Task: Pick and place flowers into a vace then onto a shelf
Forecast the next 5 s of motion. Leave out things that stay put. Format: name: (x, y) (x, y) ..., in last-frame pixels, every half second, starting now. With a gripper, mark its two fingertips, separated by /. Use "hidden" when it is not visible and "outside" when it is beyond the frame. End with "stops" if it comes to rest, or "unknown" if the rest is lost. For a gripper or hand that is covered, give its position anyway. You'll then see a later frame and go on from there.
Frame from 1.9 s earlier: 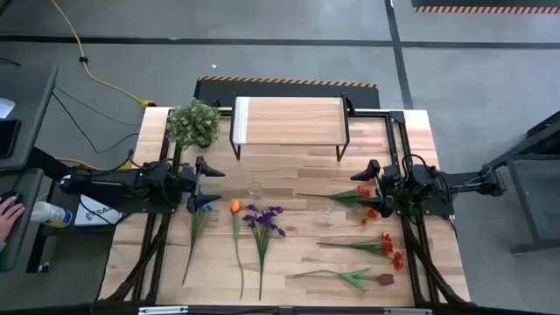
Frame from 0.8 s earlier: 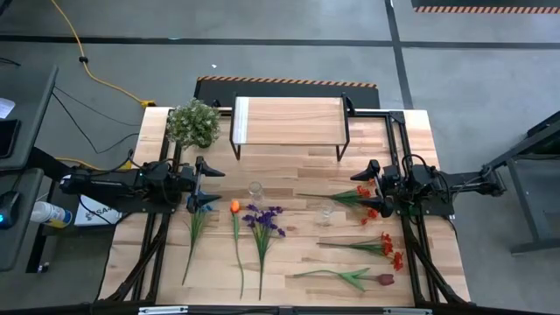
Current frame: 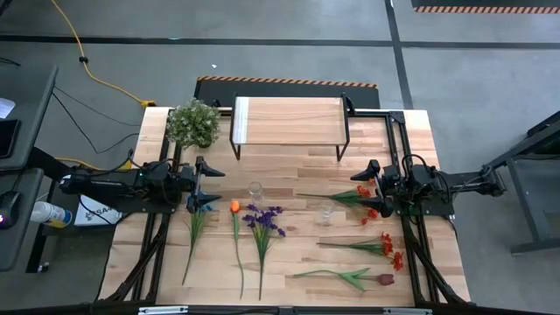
robot's left gripper: (225, 176)/(221, 198) (225, 176)/(221, 198) (225, 176)/(221, 198) (223, 169)/(222, 190) (222, 174)/(214, 185) (210, 165)/(199, 178) (209, 165)/(205, 177) (185, 193)/(195, 202) (171, 202)/(188, 207) (175, 224)/(193, 234) (175, 232)/(195, 242)
robot's right gripper: (356, 199)/(350, 178) (368, 187)/(358, 168) (396, 162)/(382, 144) (411, 148)/(398, 130) (401, 144)/(392, 122) (397, 130)/(393, 103) (399, 122)/(396, 94) (393, 126)/(391, 98) (391, 128)/(389, 100) stops

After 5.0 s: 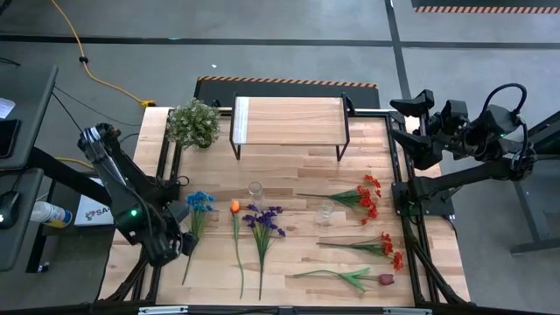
robot's left gripper: (175, 232)/(195, 242) (176, 239)/(198, 248) (181, 244)/(203, 252) (182, 242)/(204, 248) (187, 242)/(207, 246) (195, 234)/(206, 238) (195, 238)/(199, 239) (195, 241)/(197, 241) (193, 240)/(195, 241) (183, 251)/(185, 251) (184, 254)/(186, 255)
robot's right gripper: (388, 131)/(387, 103) (389, 134)/(386, 106) (390, 137)/(385, 108) (391, 139)/(384, 110) (391, 140)/(384, 112) (387, 144)/(380, 116) stops

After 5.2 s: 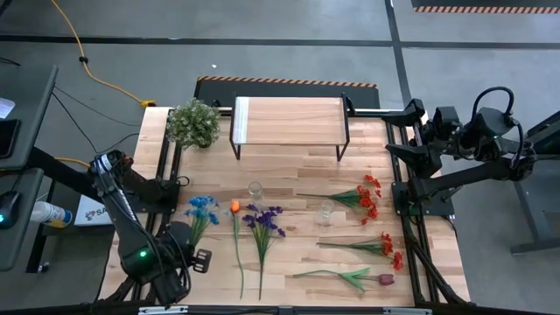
blue flower bunch: (197, 228) (211, 209) (219, 195) (214, 184) (207, 167) (198, 151) (196, 151) (195, 156) (199, 159) (206, 164) (215, 170)
robot's left gripper: (193, 251)/(195, 251) (209, 237)/(211, 238) (223, 219)/(224, 221) (228, 204)/(229, 206) (221, 185)/(223, 186) (213, 171)/(214, 172) (212, 174)/(213, 175) (212, 175)/(213, 177) (216, 182)/(218, 183) (220, 186)/(221, 188) (226, 193)/(227, 195)

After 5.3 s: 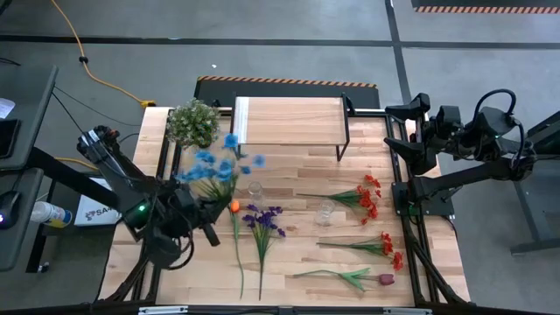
blue flower bunch: (220, 174) (258, 162) (248, 141) (225, 157) (202, 173) (184, 191) (183, 192) (203, 168) (212, 143) (215, 137) (219, 131)
robot's left gripper: (232, 195)/(233, 197) (263, 179)/(264, 182) (258, 165)/(259, 167) (248, 178)/(248, 181) (227, 199)/(225, 202) (214, 213)/(211, 216) (213, 213)/(210, 216) (229, 195)/(228, 198) (238, 174)/(237, 176) (240, 155)/(240, 157) (240, 149)/(240, 150)

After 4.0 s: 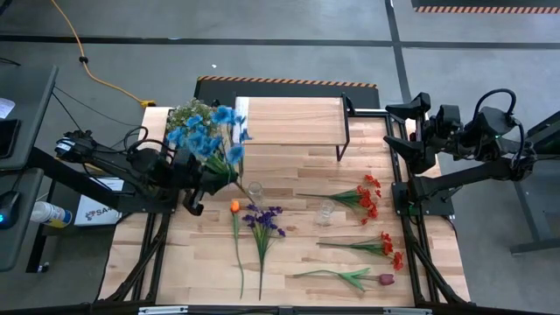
blue flower bunch: (212, 143) (215, 137) (219, 131) (229, 129) (238, 145) (250, 155) stops
robot's left gripper: (238, 174)/(237, 176) (240, 155)/(240, 157) (240, 149)/(240, 150) (245, 154)/(245, 156) (247, 167)/(248, 169) (254, 170)/(255, 173) (257, 166)/(258, 168) (253, 165)/(254, 167) (254, 169)/(255, 170) stops

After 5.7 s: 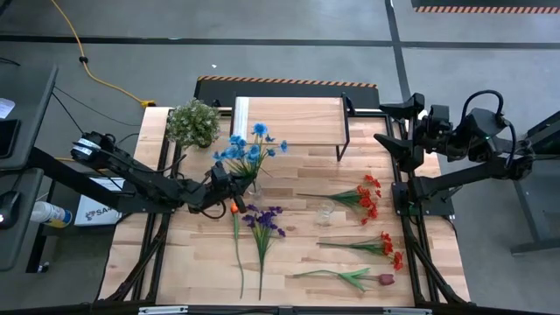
blue flower bunch: (249, 157) (249, 157) (252, 160) (253, 164) (254, 166) (254, 167) (254, 169) (255, 172) (256, 175) (257, 179) (258, 183)
robot's left gripper: (255, 173)/(257, 175) (255, 173)/(257, 177) (255, 173)/(258, 177) (256, 176)/(259, 180) (256, 177)/(259, 181) (256, 178)/(259, 183) (257, 179)/(259, 184) (257, 179)/(259, 184) (256, 178)/(261, 190) (252, 176)/(258, 191) (248, 185)/(250, 200)

